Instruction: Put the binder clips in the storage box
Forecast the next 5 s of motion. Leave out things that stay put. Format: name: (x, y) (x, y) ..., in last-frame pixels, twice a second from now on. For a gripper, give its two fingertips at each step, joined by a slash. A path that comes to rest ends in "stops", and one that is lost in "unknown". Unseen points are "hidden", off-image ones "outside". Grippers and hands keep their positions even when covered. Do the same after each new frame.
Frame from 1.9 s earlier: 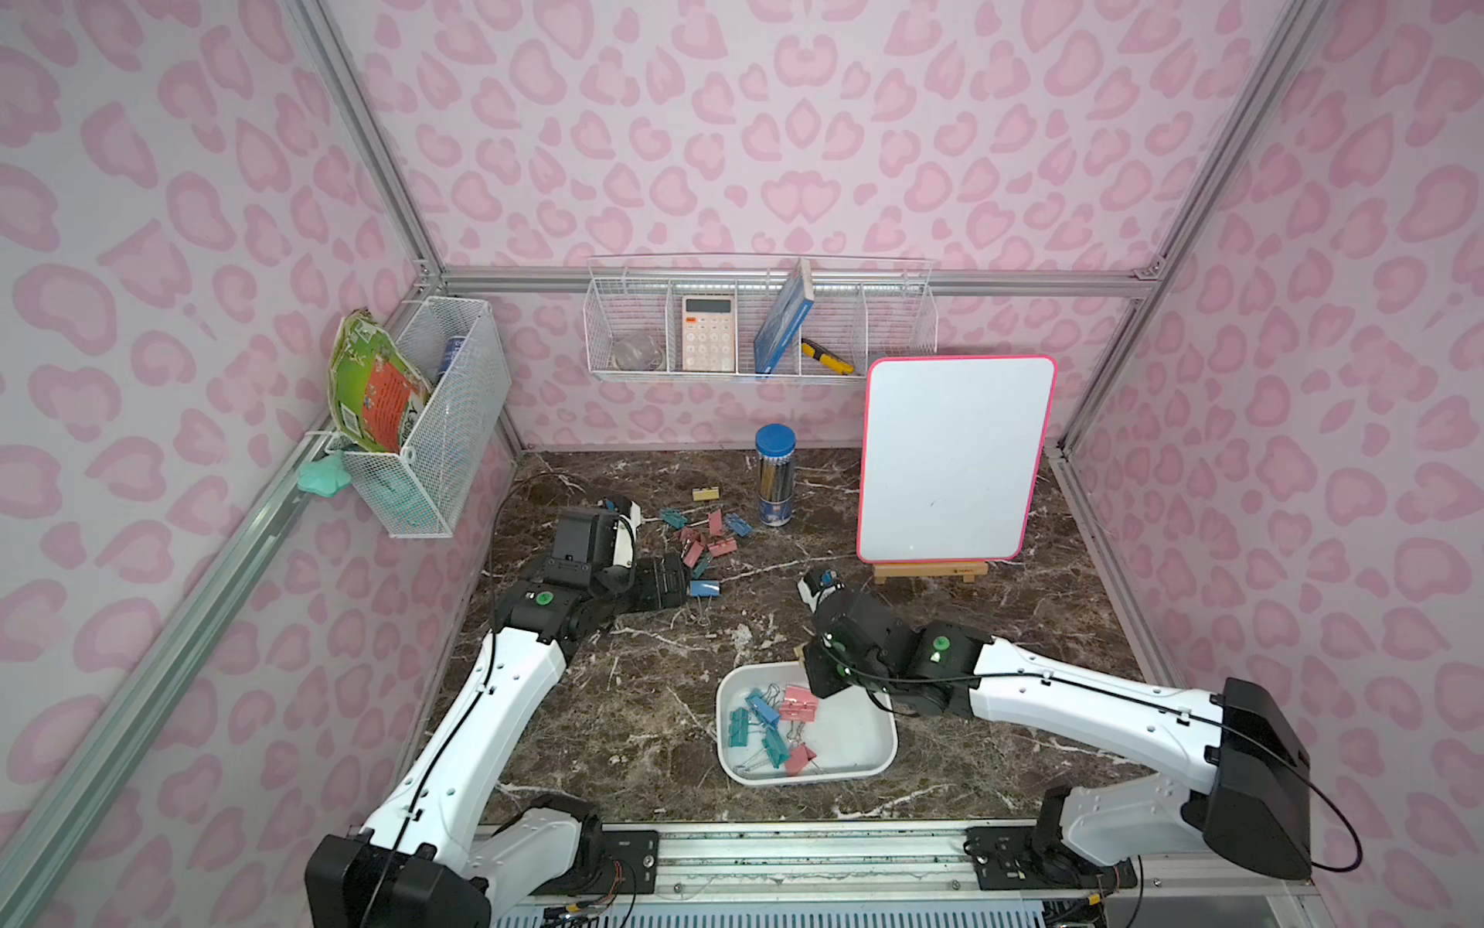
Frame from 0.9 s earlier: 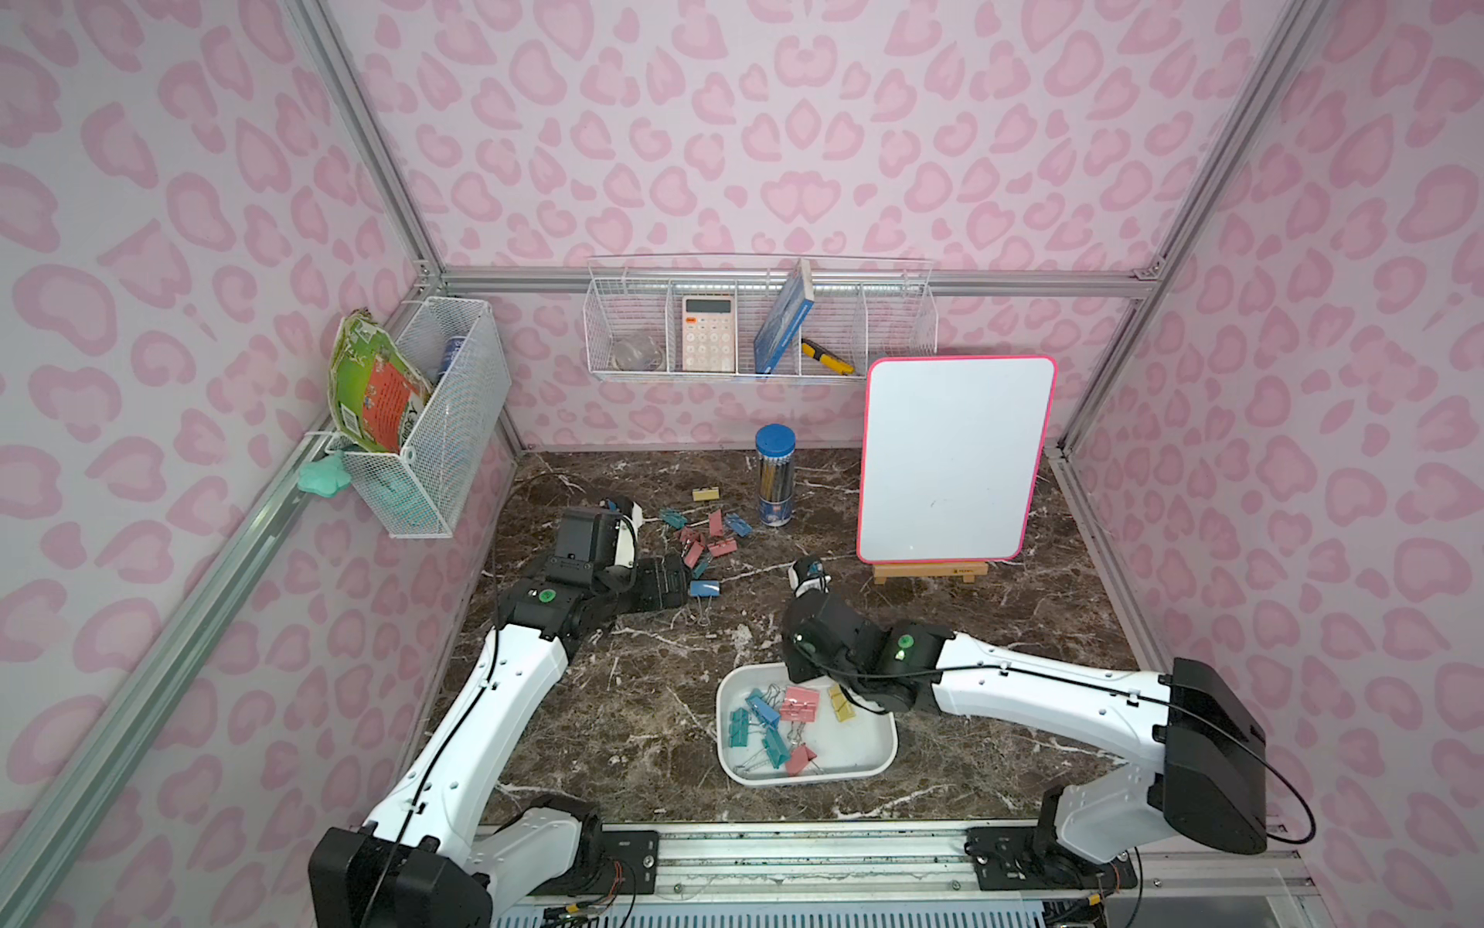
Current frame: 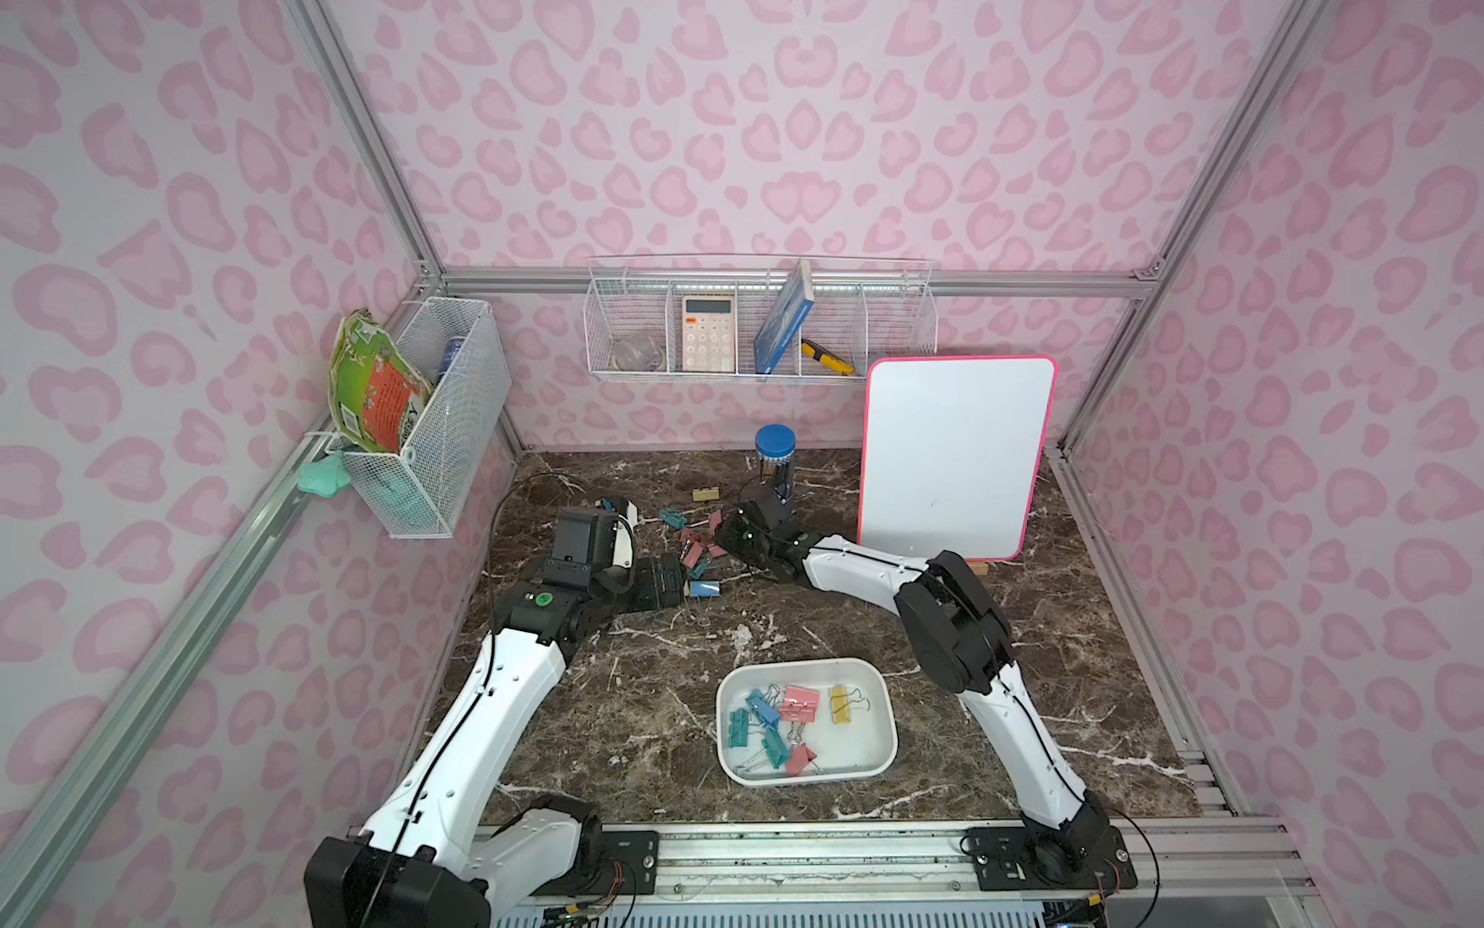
pink binder clip: (721, 548) (721, 548) (721, 548) (744, 538) (812, 624) (835, 724) stops
pink binder clip: (693, 554) (693, 554) (693, 554) (693, 554) (693, 554) (693, 554) (693, 554) hidden (693, 554) (692, 550) (730, 576)
robot's left gripper: (627, 580)/(685, 573) (627, 580)/(685, 573) (628, 580)/(685, 573) (628, 580)/(686, 573) (631, 582)/(689, 575) (635, 589)/(691, 580) (661, 582)/(691, 569) (676, 539)/(692, 535) (680, 536)/(693, 536) (687, 546)/(688, 546) (697, 538)/(698, 538)
robot's right gripper: (716, 526)/(731, 535) (715, 539)/(726, 548) (721, 542)/(722, 543) (746, 540)/(747, 541) (815, 632)/(817, 632) (836, 731)/(840, 729) (847, 604)/(867, 604) (837, 590)/(858, 589) (842, 580)/(862, 579) (842, 583)/(862, 582) (860, 561)/(895, 568)

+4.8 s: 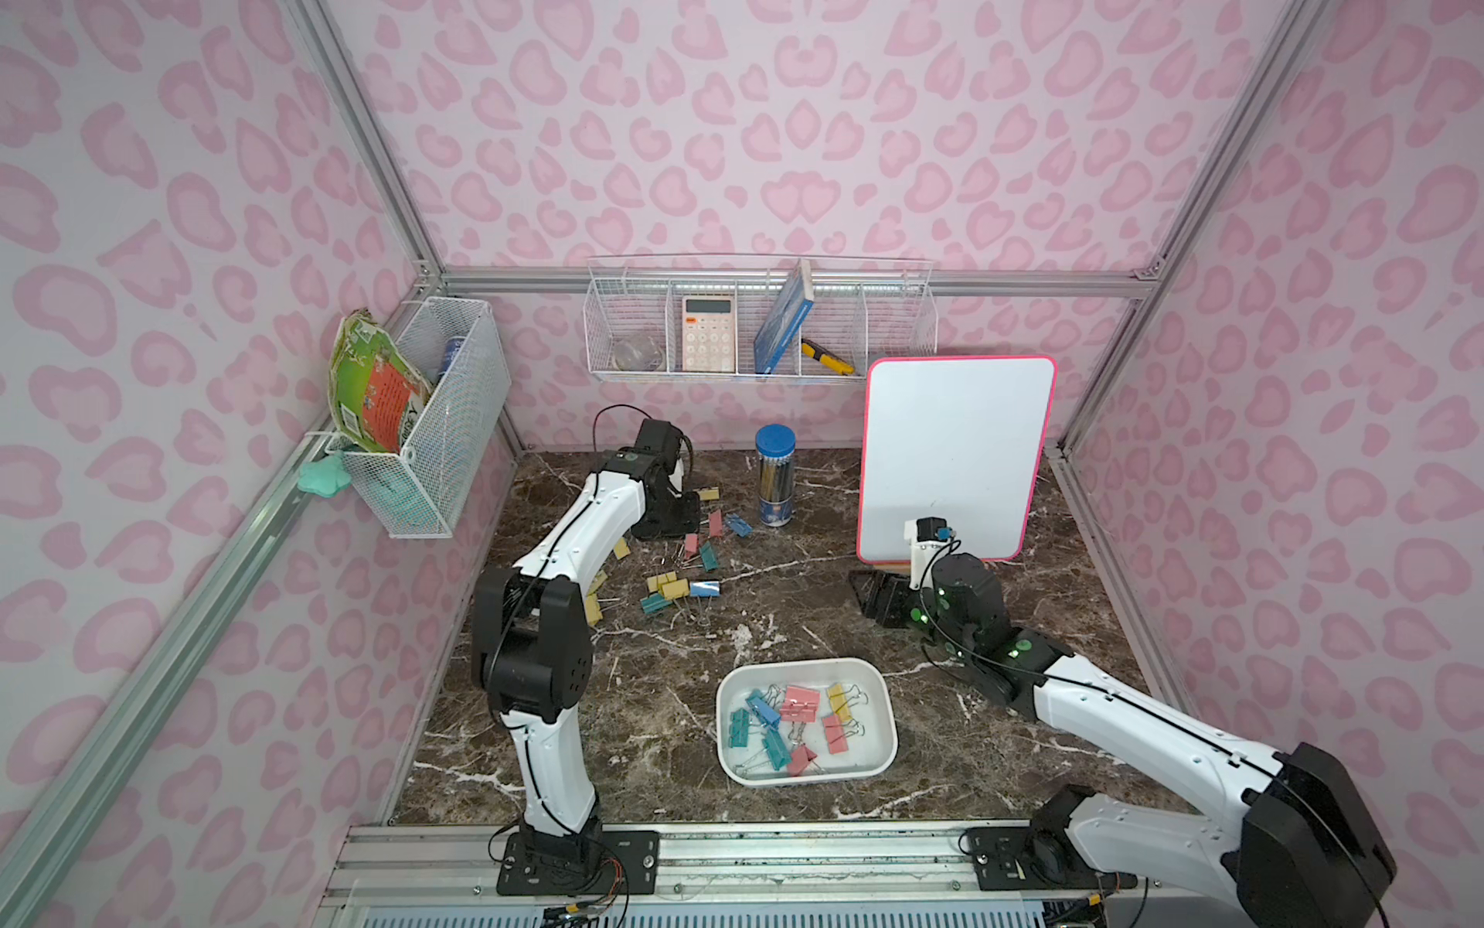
pink binder clip: (691, 543) (790, 626) (832, 689) (814, 699) (802, 698) stops
blue binder clip: (737, 524) hidden (737, 524) (737, 524) hidden hidden hidden hidden hidden (812, 629) (828, 681)
robot's left gripper: (684, 532)/(685, 532) (773, 612)/(774, 612) (835, 686)/(836, 687) (816, 622)/(840, 634) (633, 519)/(659, 516) (615, 536)/(641, 528) (615, 537)/(642, 529) (618, 540)/(646, 531) (610, 542)/(657, 527) (615, 545)/(665, 527) (622, 554)/(670, 535)
robot's right gripper: (850, 574)/(880, 577) (875, 548)/(916, 561) (888, 546)/(927, 566) (855, 538)/(900, 546) (736, 522)/(769, 504) (710, 520)/(723, 508) (724, 519)/(736, 507) (726, 508)/(727, 506) (727, 487)/(728, 486) (817, 610)/(819, 609) (845, 694)/(847, 694)

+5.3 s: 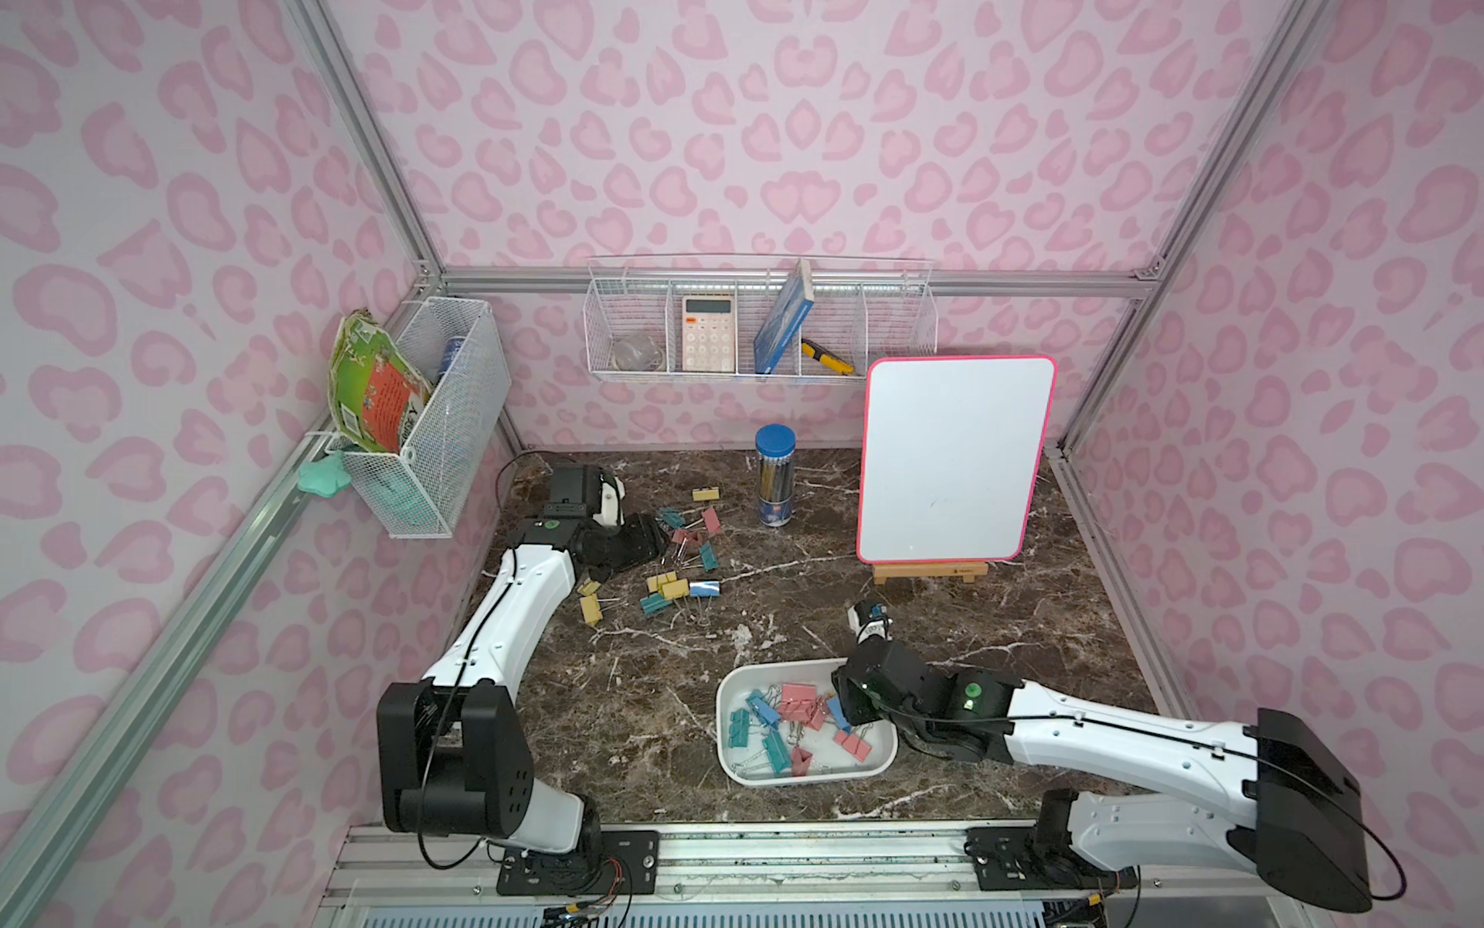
teal binder clip: (707, 557) (707, 557) (711, 556) (719, 552) (758, 568) (843, 683) (867, 735) (863, 754) stops
robot's left gripper: (639, 556)/(670, 541) (700, 524)/(720, 521) (713, 534)/(729, 533) (719, 542)/(720, 542) (743, 534)/(745, 534) (852, 666)/(853, 667) (870, 693)/(879, 701) (758, 541)/(783, 546) (640, 539)/(654, 527) (647, 556)/(659, 544) (661, 559)/(664, 556)
robot's right gripper: (833, 676)/(861, 670) (849, 605)/(881, 606) (841, 612)/(872, 612) (838, 611)/(869, 612) (848, 584)/(890, 593) (861, 569)/(902, 585) (879, 574)/(918, 597) stops

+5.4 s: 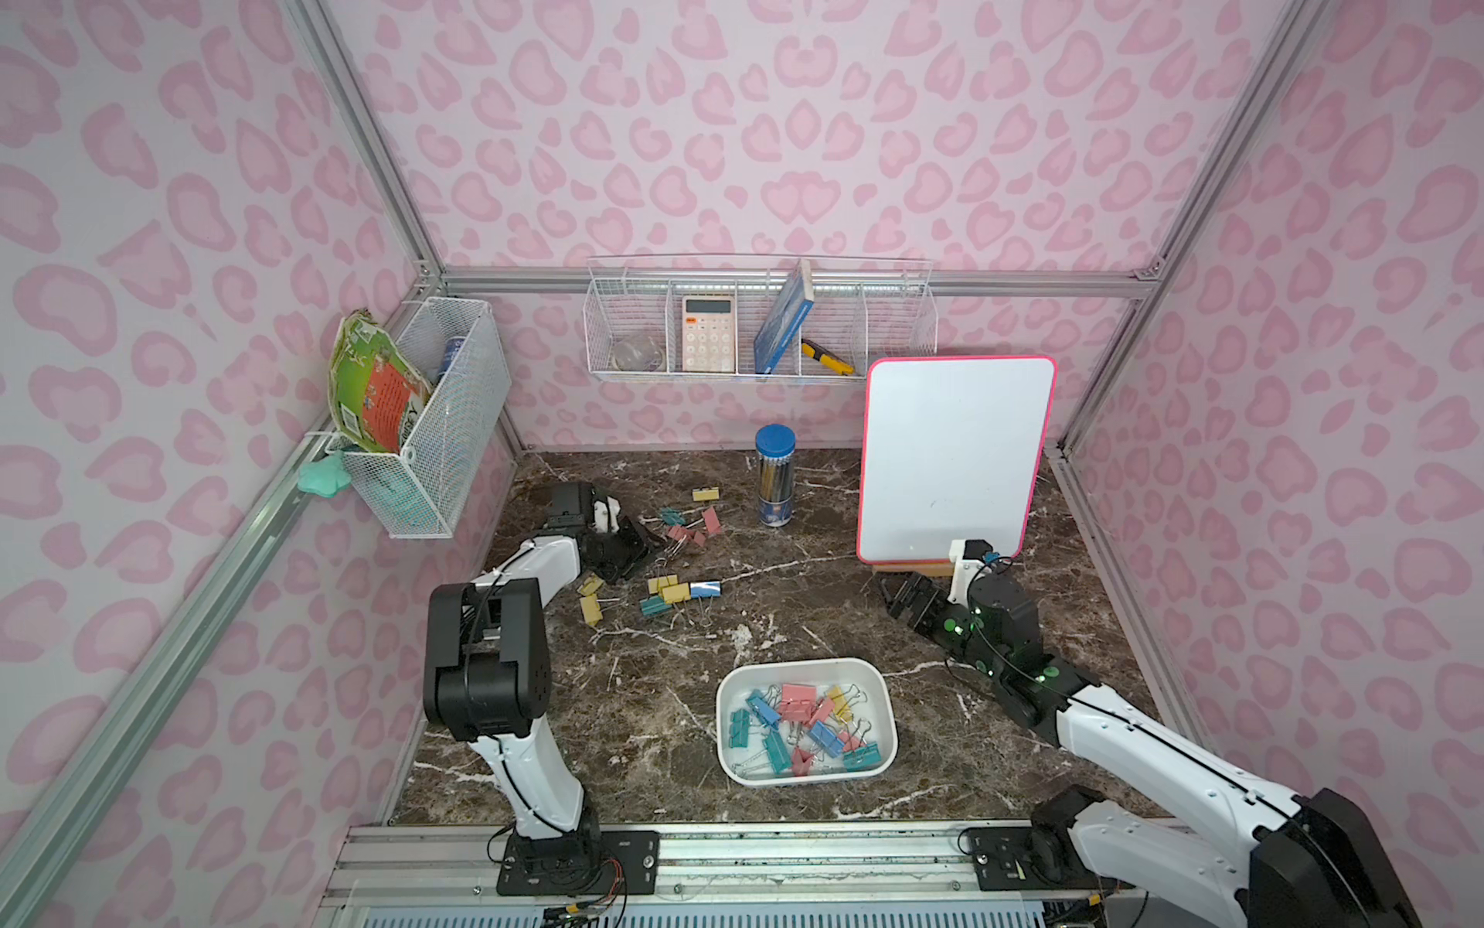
yellow binder clip: (663, 582) (667, 582) (672, 582) (698, 563) (770, 613) (813, 693) stops
robot's left gripper: (656, 556)/(667, 544) (654, 567)/(669, 552) (665, 558)/(667, 557) (672, 522)/(673, 521) (808, 575)/(809, 576) (825, 666)/(826, 667) (824, 658)/(828, 660) (753, 569)/(768, 572) (675, 611)/(687, 601) (675, 622)/(689, 604) (689, 603)/(692, 599)
robot's right gripper: (876, 576)/(911, 597) (874, 572)/(909, 593) (870, 573)/(904, 593) (868, 574)/(903, 594) (872, 564)/(907, 586) (875, 563)/(908, 585) (880, 563)/(913, 585) (852, 558)/(888, 569) stops

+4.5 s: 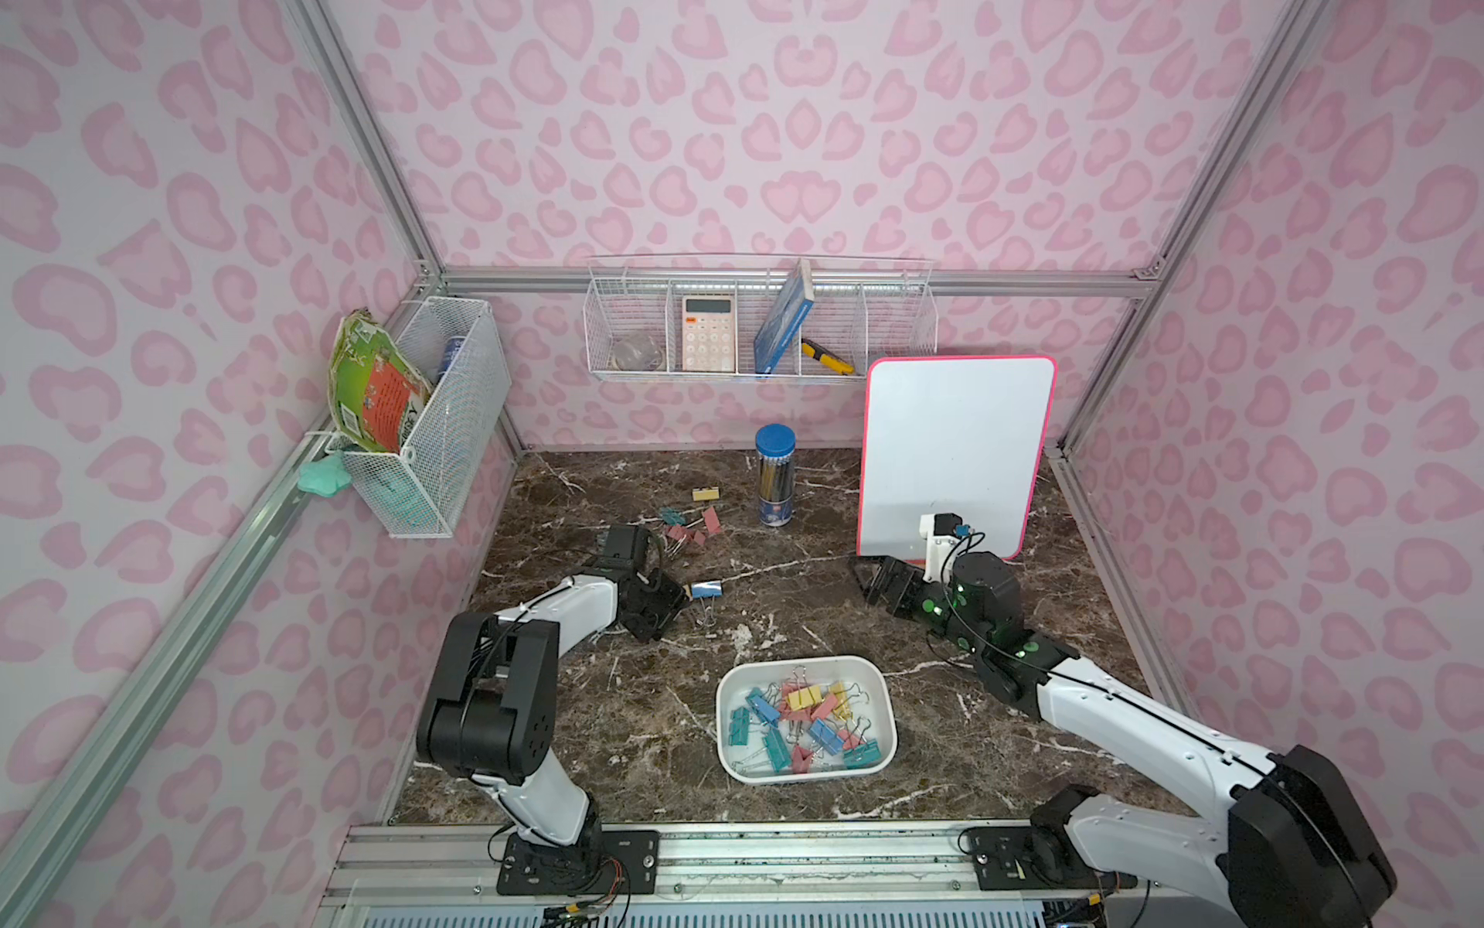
yellow binder clip: hidden hidden hidden (764, 598) (836, 677) (838, 704) stops
robot's left gripper: (676, 622)/(689, 604) (689, 601)/(692, 598) (683, 582)/(685, 578) (795, 598)/(798, 598) (830, 707)/(833, 709) (816, 678)/(834, 692) (722, 575)/(741, 574) (690, 596)/(713, 590) (698, 609)/(722, 604) (710, 606)/(718, 604) (732, 572)/(739, 570)

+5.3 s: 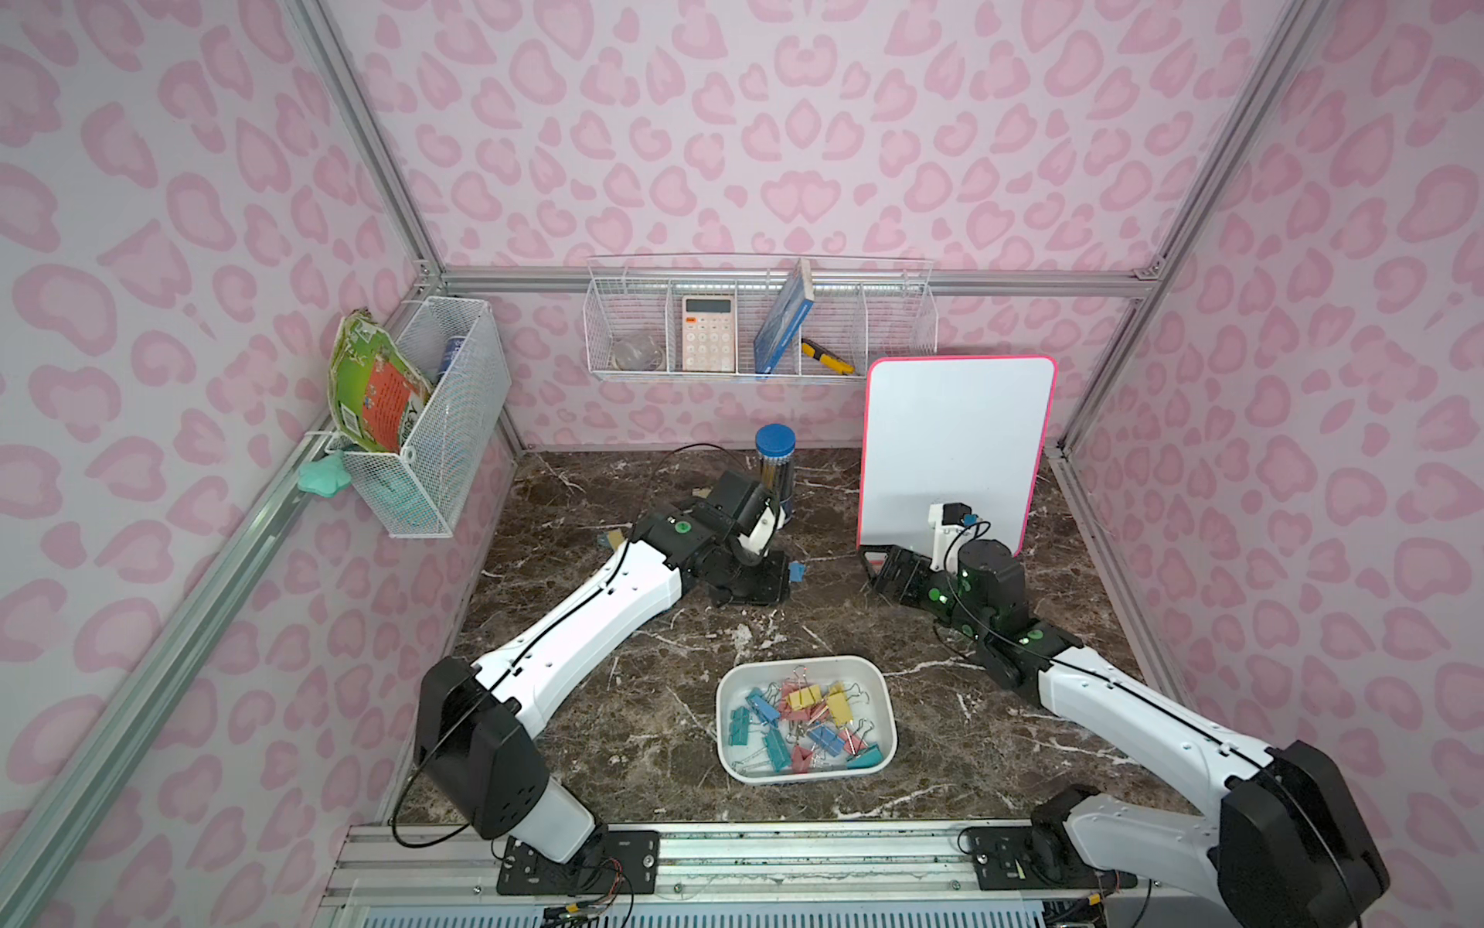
blue binder clip: (795, 571) (835, 708) hidden (800, 722) stops
pink binder clip: hidden (677, 534) (677, 534) (677, 534) hidden hidden hidden hidden hidden (784, 592) (780, 665)
robot's left gripper: (781, 596)/(790, 596) (810, 716)/(817, 722) (789, 714)/(804, 728) (715, 566)/(737, 566) (674, 539)/(695, 529) (684, 533)/(707, 526) (684, 538)/(704, 535) (691, 543)/(696, 542) (698, 533)/(699, 532) (742, 541)/(744, 541) (783, 700)/(784, 701)
robot's right gripper: (859, 550)/(898, 562) (879, 538)/(916, 555) (881, 539)/(918, 555) (864, 540)/(904, 551) (805, 575)/(851, 561) (804, 568)/(852, 552) (803, 561)/(852, 547) (804, 561)/(852, 548) (804, 560)/(853, 548) (811, 556)/(859, 547) (837, 541)/(882, 539)

